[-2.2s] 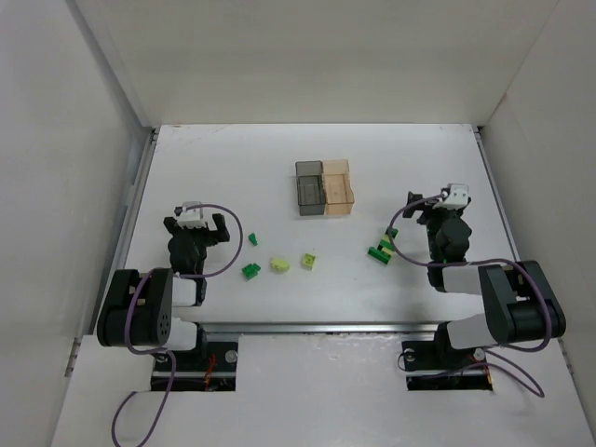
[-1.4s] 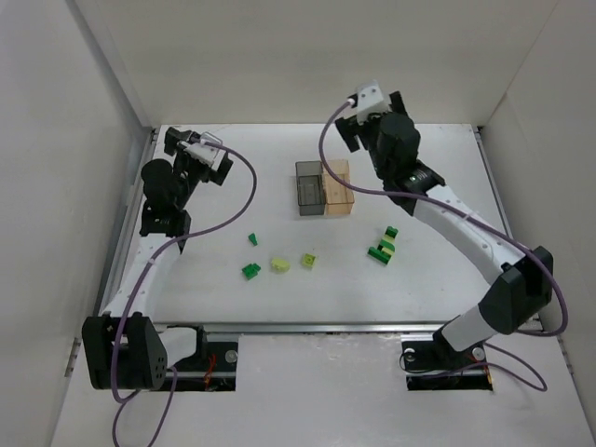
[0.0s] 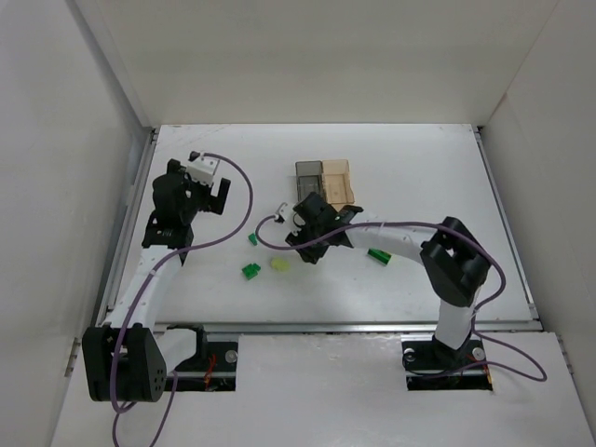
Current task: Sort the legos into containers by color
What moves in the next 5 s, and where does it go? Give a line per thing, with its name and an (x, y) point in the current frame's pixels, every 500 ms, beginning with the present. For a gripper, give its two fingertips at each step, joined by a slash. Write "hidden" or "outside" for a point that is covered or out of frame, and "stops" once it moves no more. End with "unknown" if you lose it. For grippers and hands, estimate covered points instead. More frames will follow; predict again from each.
lime rounded brick: (280, 264) (280, 264) (280, 264) (280, 264) (280, 264) hidden (287, 258) (302, 202) (308, 187) (306, 200) (306, 201)
robot's left gripper: (189, 175)/(222, 188) (231, 197)/(246, 224) (283, 220)/(276, 253) (291, 238)/(277, 262) (294, 241)/(279, 265) (290, 248)/(282, 265) (287, 257)/(284, 262) (305, 180)/(307, 186) (305, 180)/(314, 188) (284, 160)/(297, 173) (251, 215)/(246, 236)
robot's right gripper: (305, 258)/(310, 250) (309, 165)/(318, 163) (299, 187)/(324, 181) (335, 161)/(362, 160) (347, 198)/(364, 199) (343, 200)/(356, 202) (340, 201)/(353, 203) (339, 204)/(351, 206) (336, 204)/(354, 206) (347, 174)/(373, 173) (334, 192)/(359, 184)

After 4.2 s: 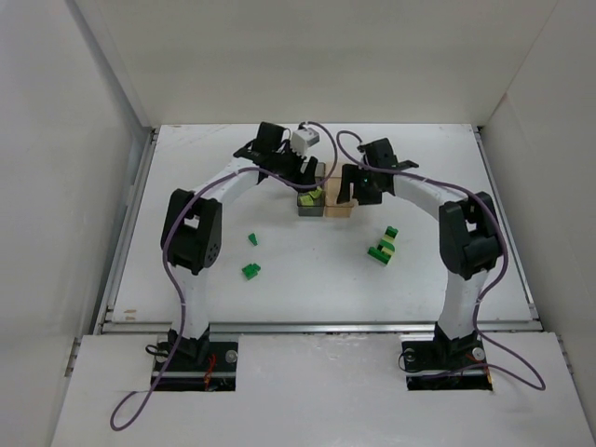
small green sloped brick: (252, 239) hidden hidden hidden (279, 179) (333, 173) (340, 183) (337, 192) hidden hidden hidden
green square brick: (250, 271) (250, 271) (250, 271) (250, 271) (250, 271) (250, 271) (250, 271) (250, 271) (250, 271) hidden (261, 255)
robot's left gripper: (303, 176)/(316, 187) (252, 182)/(260, 201) (258, 222)/(247, 241) (255, 239)/(253, 242) (271, 193)/(270, 198) (339, 170)/(341, 174) (337, 175)/(346, 184) (300, 168)/(307, 190) (252, 252)/(257, 282) (247, 260)/(253, 280) (249, 270)/(252, 278)
robot's right gripper: (338, 201)/(358, 203) (352, 158)/(380, 154) (324, 202)/(348, 191) (323, 202)/(347, 191) (340, 187)/(366, 183) (362, 180)/(390, 184) (365, 185)/(393, 189) (351, 194)/(379, 191) (319, 210)/(345, 198) stops

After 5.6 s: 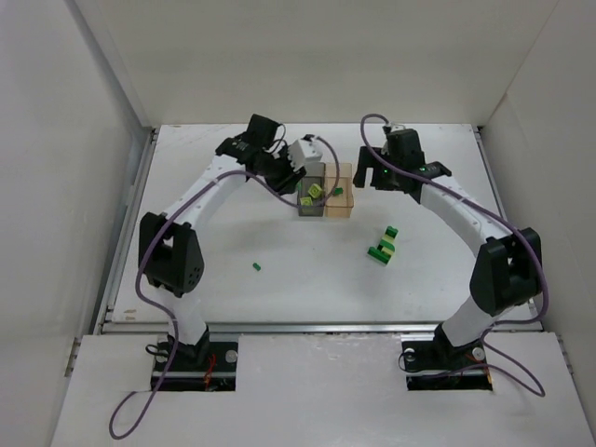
small green sloped brick: (337, 192) (337, 192) hidden (332, 181) (332, 181) (332, 181) (332, 181) (332, 181) (332, 181) hidden hidden
green square brick: (297, 186) (347, 183) hidden (339, 200) stops
tiny green brick: (256, 266) (256, 266) (256, 266) (256, 266) (256, 266) hidden hidden hidden hidden hidden (333, 196)
robot's left gripper: (291, 184)/(295, 192) (342, 179)/(347, 186) (334, 183)/(342, 196) (223, 137)/(241, 140) (170, 188)/(190, 185) (163, 183)/(182, 178) (163, 181)/(182, 176) (165, 178)/(184, 174) (141, 109)/(181, 113) (192, 127)/(223, 141) (189, 121)/(219, 141)
robot's right gripper: (353, 181)/(381, 183) (366, 177)/(395, 183) (367, 178)/(395, 182) (288, 218)/(311, 199) (257, 264)/(269, 244) (254, 269)/(260, 259) (256, 269)/(258, 266) (262, 254)/(264, 252) (330, 168)/(333, 168) (330, 185)/(335, 185) (329, 185)/(357, 184)

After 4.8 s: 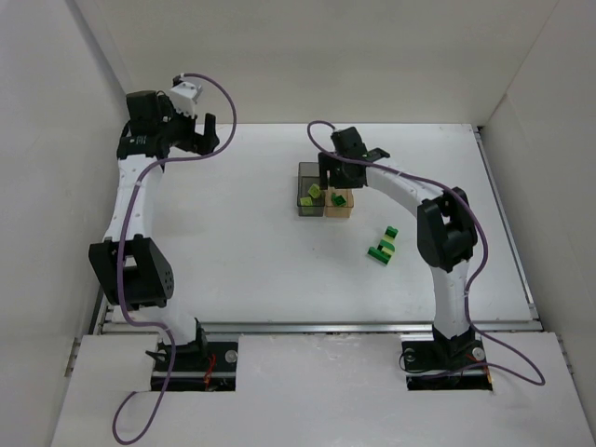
long green brick: (378, 255) (378, 255) (378, 255) (379, 255) (380, 255) (378, 233) (372, 199) hidden hidden (347, 215) (341, 205)
lime rectangular brick: (387, 251) (387, 251) (387, 251) (388, 251) (388, 249) (385, 227) (378, 194) hidden hidden hidden hidden
green curved brick: (386, 246) (386, 246) (386, 246) (386, 245) (384, 244) (379, 220) (372, 186) (363, 176) (353, 173) (363, 178) (379, 208)
small green and lime brick pair: (390, 235) (390, 235) (390, 235) (388, 234) (384, 233) (377, 210) (370, 175) (363, 166) (356, 166) (364, 168) (378, 197)
robot's left gripper: (188, 127)/(219, 140) (156, 94)/(193, 106) (213, 131)/(244, 145) (213, 137)/(244, 149) (218, 141)/(248, 153) (262, 150)/(284, 169) (346, 170)/(345, 205) (351, 182)/(351, 196) (348, 187)/(349, 192) (342, 207)/(341, 212) (326, 202)/(327, 207)
robot's right gripper: (322, 187)/(345, 186) (369, 178)/(400, 183) (377, 217)/(406, 227) (375, 232)/(398, 241) (378, 231)/(388, 235) (374, 189)/(383, 193) (366, 155)/(375, 160) (354, 155)/(363, 160) (352, 155)/(361, 161) (361, 159)/(370, 165) (378, 185)/(388, 190)

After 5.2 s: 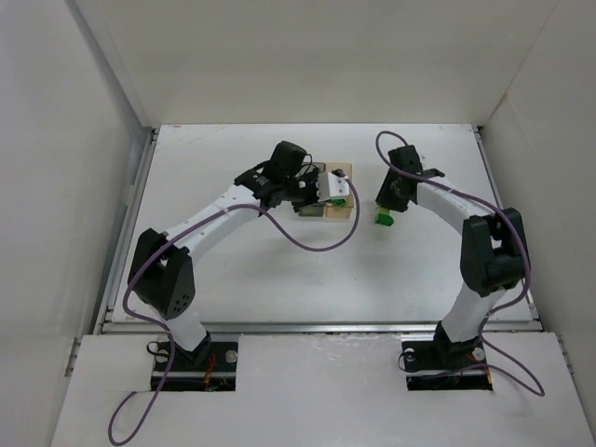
robot's left gripper: (321, 196)/(321, 201) (315, 193)/(315, 198) (319, 193)/(319, 198) (319, 190)/(319, 195) (318, 190)/(318, 195) (324, 205)/(324, 210) (305, 203)/(306, 208) (310, 194)/(311, 199) (334, 184)/(336, 188) (331, 177)/(342, 195) (326, 176)/(338, 194)
robot's right gripper: (380, 203)/(389, 207) (369, 205)/(397, 212) (328, 176)/(348, 179) (320, 187)/(335, 189) (326, 188)/(333, 189) (327, 165)/(335, 168) (310, 176)/(319, 180) (311, 161)/(335, 169) (372, 178)/(399, 188) (372, 210)/(398, 219) (366, 216)/(390, 223)

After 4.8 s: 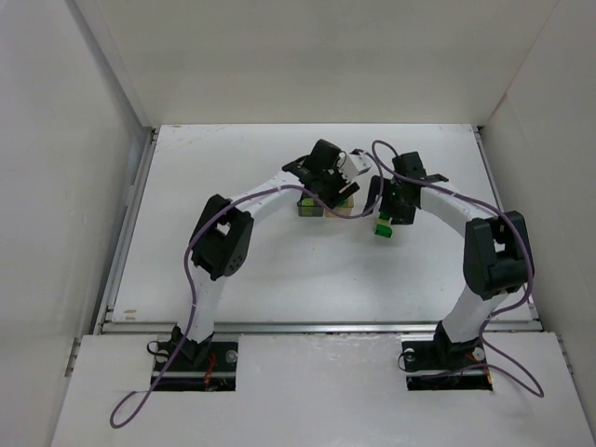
green curved brick: (383, 231) (382, 228) (379, 194) (375, 153) hidden (358, 168) (350, 178) (340, 192) stops
small green and lime brick pair: (385, 218) (382, 218) (377, 184) (372, 141) (371, 138) hidden hidden hidden hidden hidden hidden
robot's left gripper: (329, 182)/(340, 200) (325, 174)/(337, 193) (342, 173)/(349, 195) (357, 141)/(376, 159) (370, 148)/(379, 157) (367, 153)/(373, 158) (338, 175)/(345, 182) (326, 182)/(342, 202) (336, 168)/(350, 184) (352, 161)/(368, 170) (353, 158)/(368, 162)
robot's right gripper: (364, 214)/(391, 222) (374, 217)/(384, 220) (375, 162)/(384, 166) (372, 126)/(380, 133) (370, 127)/(378, 135) (370, 130)/(379, 136) (368, 120)/(378, 126) (370, 135)/(380, 140) (367, 148)/(377, 153) (364, 148)/(372, 155) (361, 145)/(369, 153)

